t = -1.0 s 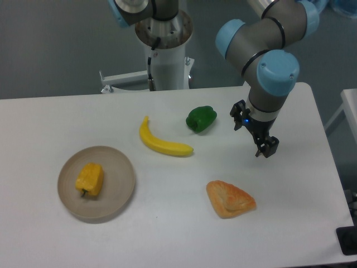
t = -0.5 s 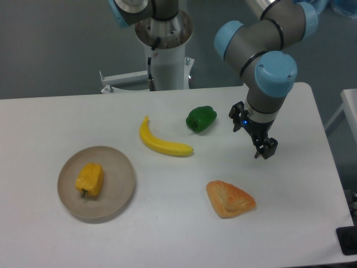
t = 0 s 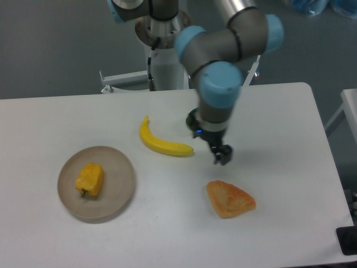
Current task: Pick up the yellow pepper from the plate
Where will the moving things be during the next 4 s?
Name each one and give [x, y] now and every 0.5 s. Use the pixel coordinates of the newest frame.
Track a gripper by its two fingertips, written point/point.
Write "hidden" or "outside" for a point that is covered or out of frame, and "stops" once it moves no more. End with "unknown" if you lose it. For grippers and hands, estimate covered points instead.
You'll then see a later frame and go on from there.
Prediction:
yellow bell pepper: [90, 179] [90, 179] [90, 179] [90, 179] [90, 179] [100, 177] [125, 171] [174, 151] [220, 136]
gripper: [217, 161]/[197, 137] [153, 157]/[128, 140] [123, 170]/[94, 161] [112, 172]/[83, 165] [110, 176]/[82, 169] [94, 173]/[94, 173] [128, 168]/[128, 168] [175, 147]/[175, 147] [226, 134]/[226, 134]

